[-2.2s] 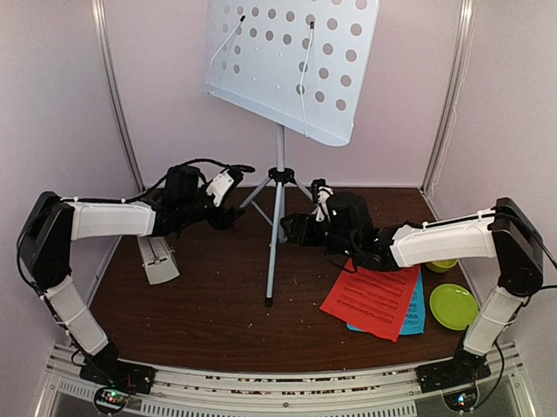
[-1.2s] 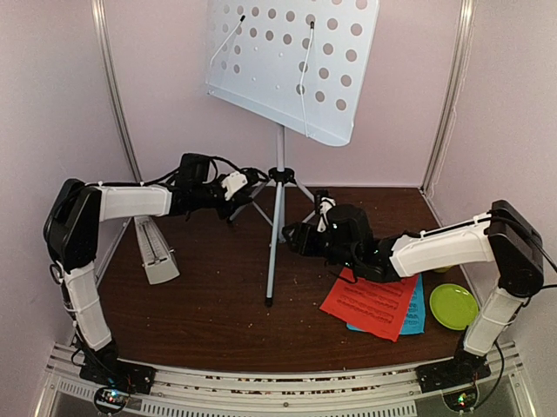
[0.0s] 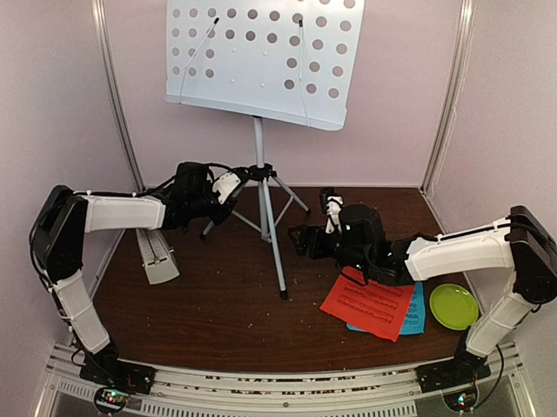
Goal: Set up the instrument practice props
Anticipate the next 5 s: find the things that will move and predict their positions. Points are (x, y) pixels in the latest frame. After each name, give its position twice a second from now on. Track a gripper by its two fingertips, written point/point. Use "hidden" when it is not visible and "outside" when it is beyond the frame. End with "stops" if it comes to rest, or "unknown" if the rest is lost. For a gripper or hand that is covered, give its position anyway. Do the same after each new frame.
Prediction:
white music stand: (263, 117) (252, 113) (259, 115) (269, 117) stops
robot's left gripper: (233, 198)/(235, 201) (228, 205)/(231, 208) (231, 208)/(235, 211) (242, 213)/(246, 216) (239, 217)/(247, 223) (285, 271)/(295, 298) (332, 307)/(330, 327) (348, 309)/(345, 321) (347, 313)/(347, 313) (353, 258)/(354, 258) (340, 272)/(343, 294)
robot's right gripper: (289, 231)/(315, 230) (290, 225)/(317, 221) (308, 221)/(333, 219) (329, 226)/(352, 225) (343, 243)/(366, 247) (363, 259)/(384, 267) (380, 251)/(399, 264) (390, 250)/(408, 264) (394, 243)/(414, 257) (406, 234)/(427, 243) (399, 238)/(421, 246)

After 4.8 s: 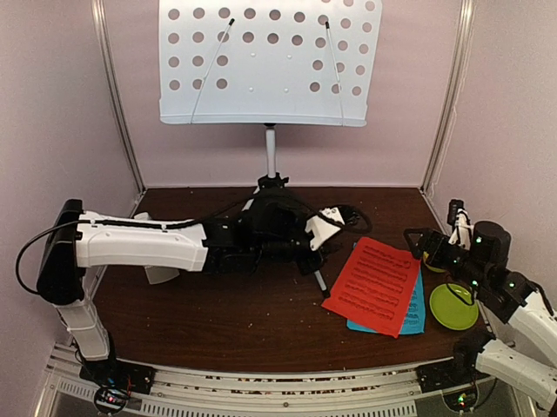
red music sheet: (374, 287) (374, 287) (373, 286) (373, 276) (381, 268) (371, 256) (349, 249) (299, 267) (259, 247) (252, 237) (240, 219)
robot's left gripper: (337, 239)/(342, 250) (338, 311)/(333, 331) (346, 302)/(339, 320) (351, 299)/(347, 307) (350, 283)/(350, 284) (344, 237)/(344, 237) (308, 239)/(309, 239) (259, 255)/(259, 255) (213, 238)/(213, 238) (201, 255)/(201, 255) (212, 242)/(212, 241)
robot's right gripper: (405, 232)/(427, 240) (381, 253)/(402, 262) (370, 267)/(389, 277) (365, 263)/(381, 273) (380, 228)/(399, 240) (406, 189)/(434, 195) (411, 193)/(441, 194) (391, 226)/(418, 220) (371, 229)/(398, 216) (345, 251)/(371, 226) (274, 286)/(304, 239)

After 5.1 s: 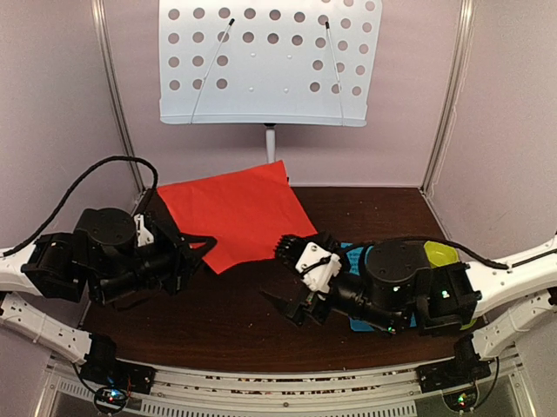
red music sheet: (238, 216) (238, 219) (222, 227) (264, 165) (301, 106) (323, 63) (315, 52) (310, 44) (309, 44) (306, 48) (294, 46)
robot's left gripper: (213, 240)/(213, 240) (214, 236)/(214, 236) (206, 234)/(209, 217) (154, 187)/(175, 168) (166, 104)/(199, 115) (162, 55)/(198, 68) (202, 62)/(231, 78) (205, 60)/(217, 66) (206, 64)/(207, 64) stops
robot's right gripper: (261, 292)/(290, 243) (248, 268)/(266, 239) (255, 239)/(255, 238) (322, 147)/(323, 147) (365, 67)/(365, 67) (377, 25)/(377, 25) (373, 20)/(373, 20) (366, 20)/(367, 21) (375, 20)/(375, 20) (370, 22)/(370, 22) (361, 20)/(362, 20)

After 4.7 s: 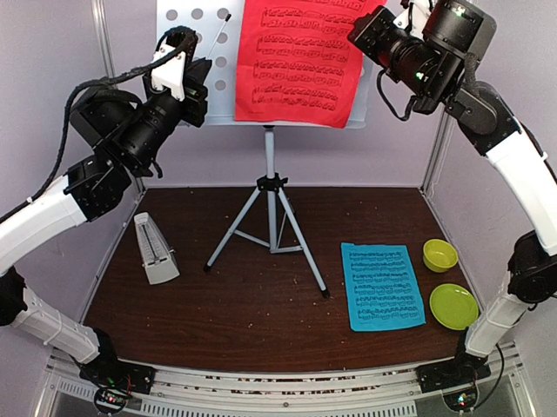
red music sheet: (302, 49) (287, 43) (263, 40) (245, 42) (233, 44) (221, 49) (216, 48) stops
robot's left gripper: (208, 62)/(210, 63) (209, 63)/(210, 64) (209, 64)/(211, 65) (209, 65)/(211, 66) (204, 67)/(206, 68) (203, 68)/(205, 68) (202, 65)/(213, 72) (195, 62)/(219, 76) (160, 69)/(194, 89) (221, 200)/(245, 230) (314, 281)/(326, 311)
robot's right gripper: (360, 22)/(360, 23) (354, 19)/(355, 20) (314, 9)/(315, 9) (301, 4)/(302, 5) (289, 6)/(290, 6) (276, 12)/(285, 18) (267, 21)/(283, 29) (273, 16)/(298, 30) (302, 35)/(340, 47) (375, 154)/(407, 160) (377, 250)/(408, 257)

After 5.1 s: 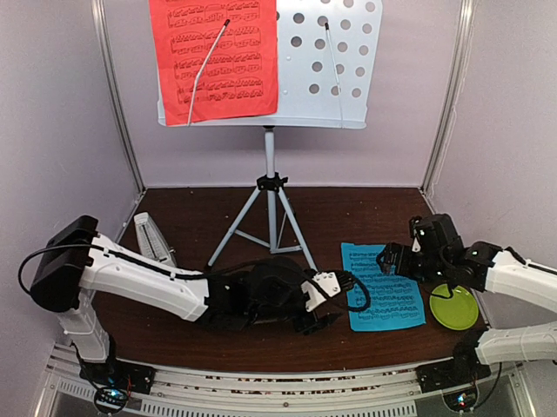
blue music sheet: (382, 288) (377, 286) (372, 285) (372, 286) (372, 287) (369, 283) (367, 282) (366, 278) (366, 275) (366, 280) (366, 281)
robot's left gripper: (329, 284)/(340, 314) (338, 296)/(347, 325) (341, 308)/(348, 336) (357, 285)/(364, 308) (358, 290)/(364, 310) (357, 303)/(359, 313) stops
robot's right gripper: (378, 259)/(408, 267) (365, 286)/(393, 296) (362, 283)/(387, 297) (391, 283)/(414, 302) (392, 299)/(412, 319) (392, 293)/(402, 308) (399, 290)/(412, 306) (389, 288)/(400, 302) (384, 272)/(391, 284) (379, 271)/(385, 286) (396, 290)/(407, 309)

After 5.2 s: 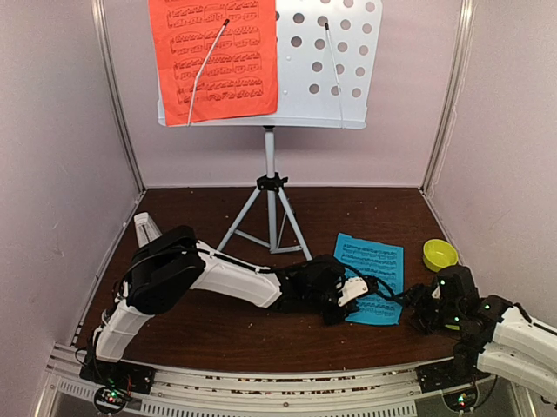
blue music sheet: (366, 281) (365, 279) (364, 277) (364, 275) (375, 269) (395, 253) (380, 273) (356, 293) (350, 292) (346, 288) (343, 284)
robot's left gripper: (356, 305)/(357, 311) (356, 305)/(357, 310) (355, 304)/(357, 310) (354, 304)/(355, 309) (353, 272)/(359, 292) (326, 254)/(342, 281) (296, 259)/(315, 293) (289, 254)/(299, 284) (299, 278)/(299, 278) (303, 278)/(303, 279) (300, 267)/(301, 277)
robot's right gripper: (395, 299)/(406, 318) (387, 292)/(394, 307) (389, 289)/(396, 303) (390, 283)/(397, 292) (402, 271)/(402, 271) (410, 240)/(410, 240) (398, 270)/(398, 269) (398, 280)/(398, 279) (394, 287)/(398, 266) (357, 285)/(363, 254) (352, 259)/(352, 258)

